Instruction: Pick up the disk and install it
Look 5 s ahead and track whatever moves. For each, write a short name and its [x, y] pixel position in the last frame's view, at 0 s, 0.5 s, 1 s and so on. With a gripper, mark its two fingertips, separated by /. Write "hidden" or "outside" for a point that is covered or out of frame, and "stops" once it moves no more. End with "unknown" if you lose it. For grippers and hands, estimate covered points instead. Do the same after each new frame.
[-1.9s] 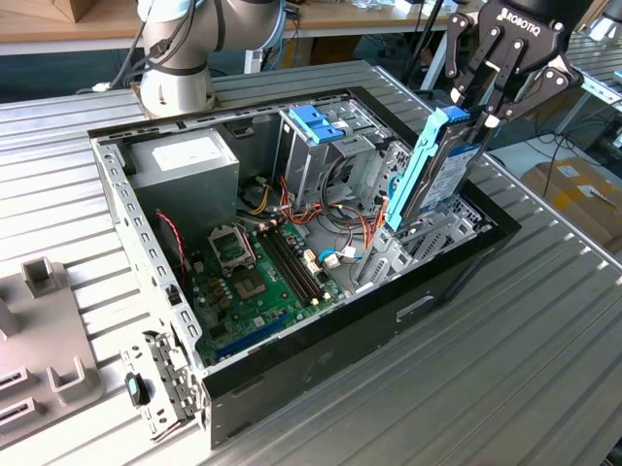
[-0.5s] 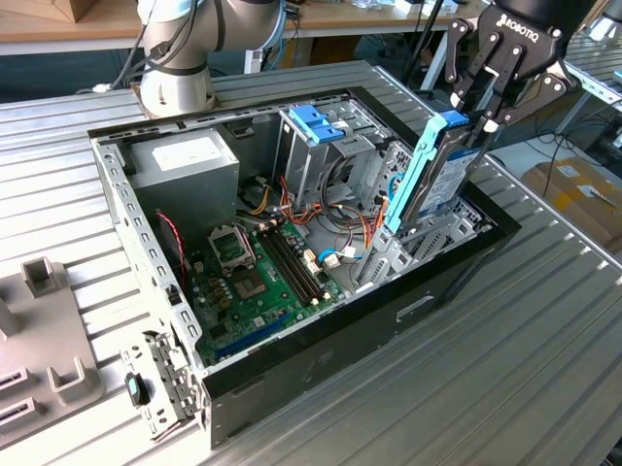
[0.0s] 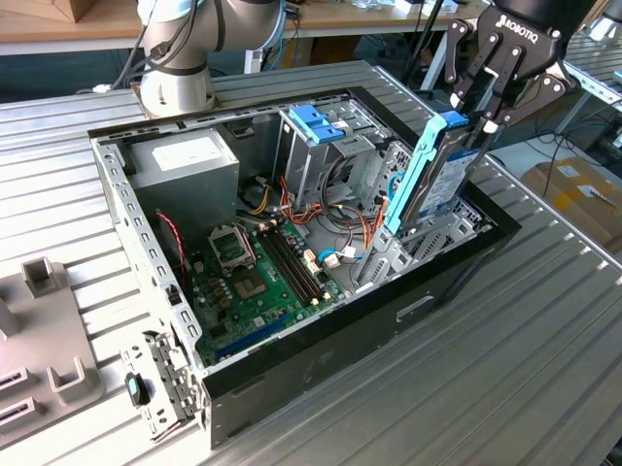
hard disk in blue caddy: [441, 168] [441, 169] [440, 172] [438, 175] [437, 180] [434, 186] [432, 192] [428, 199] [425, 206] [422, 211] [421, 215]
gripper: [458, 130]/[475, 144] [458, 132]/[475, 146] [457, 133]/[474, 147] [455, 138]/[471, 151] [451, 143]/[467, 157] [447, 151]/[463, 164] [443, 157]/[459, 170] [439, 165]/[453, 179] [434, 173]/[448, 186] [430, 180]/[445, 193] [428, 185]/[441, 198]

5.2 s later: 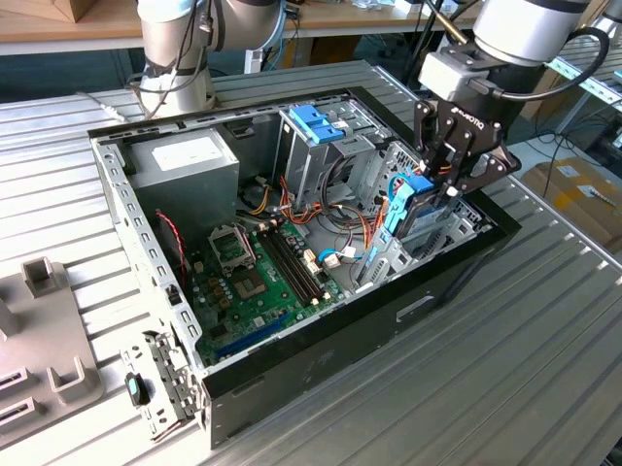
hard disk in blue caddy: [420, 217] [419, 219] [416, 224] [408, 241] [404, 248] stops

